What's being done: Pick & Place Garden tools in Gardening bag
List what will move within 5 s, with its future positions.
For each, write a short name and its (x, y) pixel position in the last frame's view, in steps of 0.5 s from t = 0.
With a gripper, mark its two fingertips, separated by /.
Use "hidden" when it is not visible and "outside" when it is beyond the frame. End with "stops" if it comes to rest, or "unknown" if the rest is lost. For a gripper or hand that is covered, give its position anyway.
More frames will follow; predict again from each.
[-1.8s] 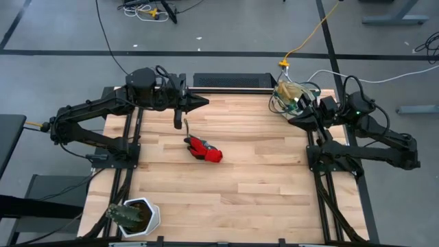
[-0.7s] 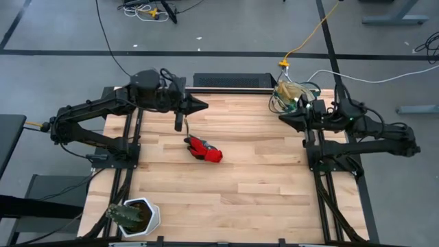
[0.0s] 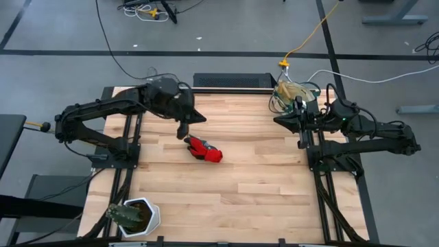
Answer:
robot's left gripper: (206, 120)/(206, 121) (209, 126)/(209, 127) (208, 130)/(208, 130) (200, 135)/(200, 135) (196, 139)/(196, 139) (195, 142)/(195, 142) (189, 155)/(189, 155) (188, 158)/(188, 158) (195, 142)/(195, 142) (197, 136)/(197, 137) (194, 137)/(194, 138)

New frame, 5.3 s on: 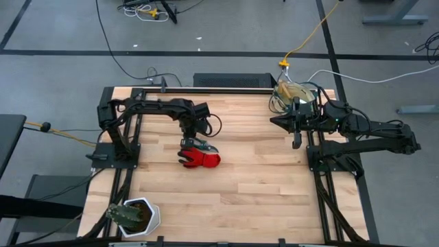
teal-handled pruning shears: (202, 145) (202, 145) (202, 145) (202, 145) (202, 145) (202, 145) (202, 145) (202, 145) (202, 144) (206, 141) (219, 127)
robot's left gripper: (193, 138)/(193, 138) (193, 136)/(193, 137) (196, 132)/(195, 138) (195, 135)/(193, 143) (197, 133)/(195, 139) (197, 134)/(194, 140) (197, 134)/(194, 141) (196, 137)/(194, 140) (196, 138)/(195, 140) (198, 135)/(197, 137) (212, 121)/(212, 123)

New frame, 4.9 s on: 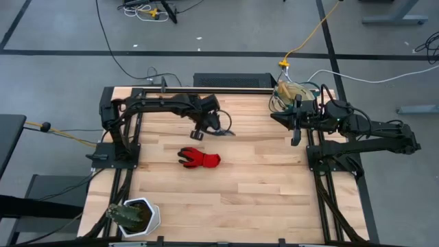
teal-handled pruning shears: (217, 131) (227, 111) (236, 90) (243, 77) (244, 73) (246, 70) (242, 69) (239, 67) (240, 72) (240, 77) (240, 80)
robot's left gripper: (209, 124)/(208, 127) (222, 105)/(222, 108) (228, 88)/(228, 90) (233, 70)/(234, 73) (235, 66)/(236, 68) (238, 70)/(239, 73) (234, 73)/(235, 75) (232, 75)/(234, 76) (234, 81)/(236, 82) (232, 83)/(234, 85) (232, 87)/(233, 89)
robot's right gripper: (271, 116)/(271, 116) (272, 113)/(272, 113) (273, 109)/(273, 109) (279, 96)/(279, 96) (277, 87)/(277, 87) (271, 88)/(271, 88) (262, 87)/(262, 87) (260, 84)/(260, 83) (253, 89)/(253, 84) (247, 92)/(245, 87) (244, 91)/(241, 86)

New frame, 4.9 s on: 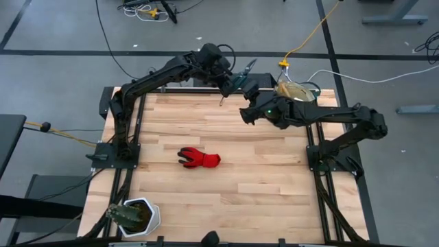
teal-handled pruning shears: (240, 79) (237, 85) (237, 86) (236, 89) (236, 91) (236, 94) (237, 96) (235, 95) (235, 96) (238, 101) (239, 103)
robot's left gripper: (233, 86)/(234, 87) (231, 91)/(232, 92) (230, 92)/(231, 93) (229, 93)/(230, 95) (230, 92)/(231, 94) (228, 94)/(229, 96) (231, 99)/(232, 101) (230, 100)/(231, 101) (228, 96)/(229, 98) (232, 104)/(233, 105) (232, 105)/(232, 107)
robot's right gripper: (245, 91)/(242, 86) (243, 92)/(241, 87) (242, 94)/(240, 89) (242, 96)/(239, 91) (242, 95)/(240, 90) (242, 91)/(240, 86) (240, 94)/(238, 88) (238, 94)/(236, 88) (240, 101)/(238, 96) (241, 105)/(238, 99) (240, 107)/(237, 101)

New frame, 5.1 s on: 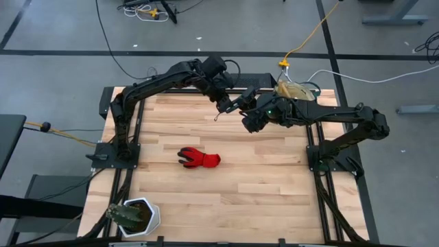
teal-handled pruning shears: (239, 103) (239, 104) (240, 105) (241, 105) (241, 105) (241, 104) (242, 104) (242, 103) (246, 99) (260, 88) (271, 84)
robot's left gripper: (232, 105)/(232, 107) (232, 107)/(233, 109) (232, 108)/(233, 109) (232, 108)/(233, 109) (232, 107)/(234, 110) (229, 105)/(231, 108) (224, 92)/(225, 96) (223, 88)/(223, 89) (223, 88)/(223, 89) (214, 80)/(214, 80) (209, 76)/(209, 76)
robot's right gripper: (240, 107)/(237, 102) (240, 110)/(237, 104) (240, 108)/(237, 102) (239, 106)/(238, 104) (239, 107)/(238, 105) (239, 106)/(238, 104) (240, 105)/(239, 103) (239, 105)/(239, 103) (239, 103)/(239, 100) (253, 90)/(254, 87) (278, 74)/(280, 71)

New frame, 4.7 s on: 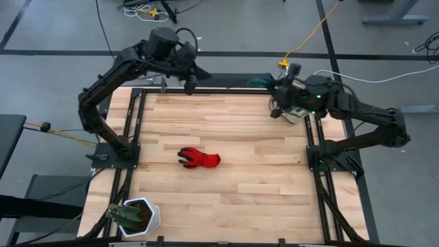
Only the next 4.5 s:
teal-handled pruning shears: (266, 84) (274, 83) (282, 83) (288, 83) (296, 85) (306, 87) (309, 91) (305, 93) (302, 89) (301, 85)
robot's right gripper: (262, 83)/(263, 80) (283, 72)/(285, 69) (280, 80)/(282, 77) (279, 83)/(280, 80) (291, 85)/(293, 82) (303, 87)/(305, 85) (304, 91)/(305, 89) (300, 90)/(302, 89) (300, 85)/(303, 84) (295, 85)/(297, 84)

